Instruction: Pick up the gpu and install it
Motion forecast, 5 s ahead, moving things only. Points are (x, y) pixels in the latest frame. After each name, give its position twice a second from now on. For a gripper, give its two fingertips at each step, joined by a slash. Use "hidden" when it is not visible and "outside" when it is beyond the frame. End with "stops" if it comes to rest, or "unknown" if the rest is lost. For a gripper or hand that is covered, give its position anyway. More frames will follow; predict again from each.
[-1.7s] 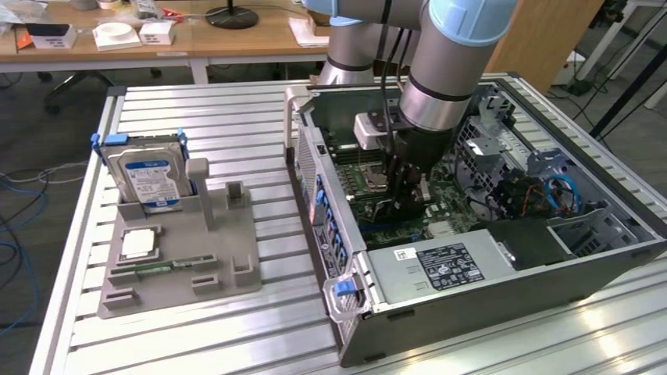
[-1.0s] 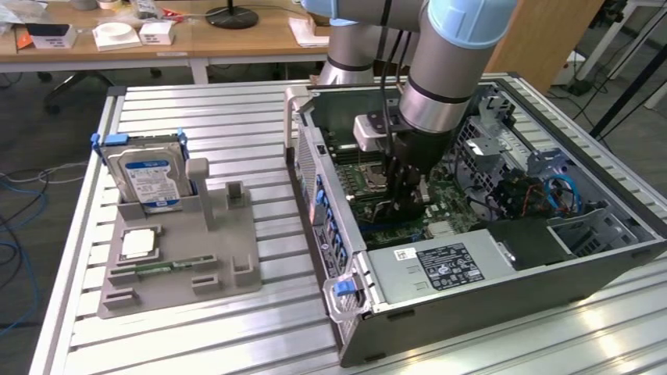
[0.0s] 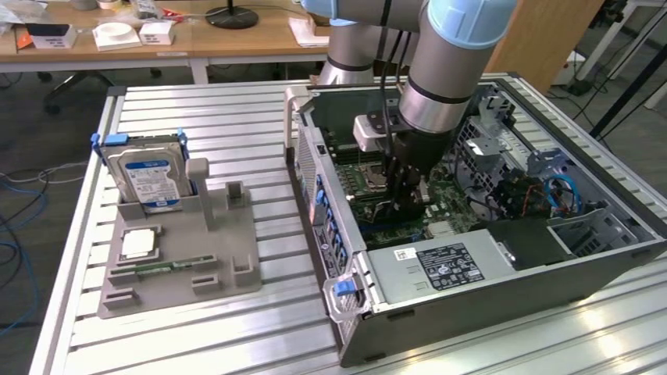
gripper: (389, 207)/(393, 214) (389, 207)/(393, 215) (389, 208)/(393, 216) (389, 208)/(392, 216) (387, 208)/(390, 216) (386, 210)/(390, 218) (386, 211)/(390, 218) (384, 206)/(392, 223) (383, 201)/(394, 224) (386, 193)/(397, 216) (388, 186)/(399, 209)

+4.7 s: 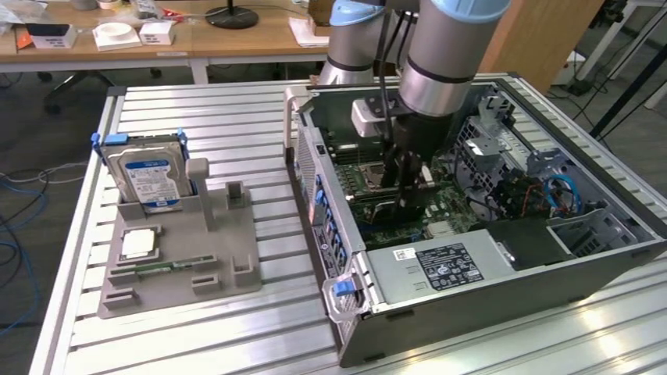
gripper: (387, 189)/(398, 212) (388, 186)/(399, 209) (390, 191)/(397, 205) (392, 196)/(394, 201) (393, 198)/(393, 198) (393, 198)/(393, 198) (393, 198)/(393, 198) (393, 200)/(393, 200) stops

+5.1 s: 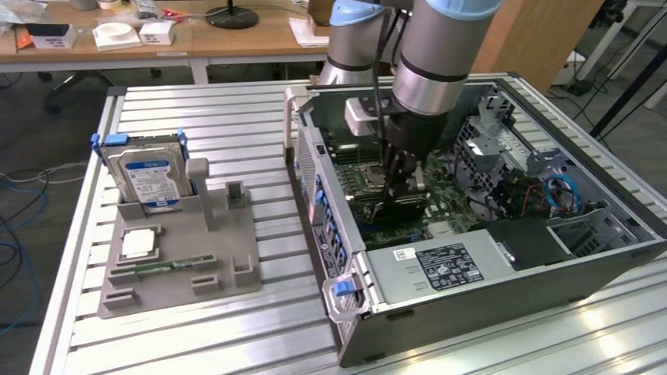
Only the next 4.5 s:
gripper: (389, 201)/(389, 201) (379, 198)/(379, 198) (368, 197)/(368, 198) (357, 197)/(358, 198) (353, 196)/(353, 196) (349, 194)/(349, 194) (343, 192)/(343, 192) stops

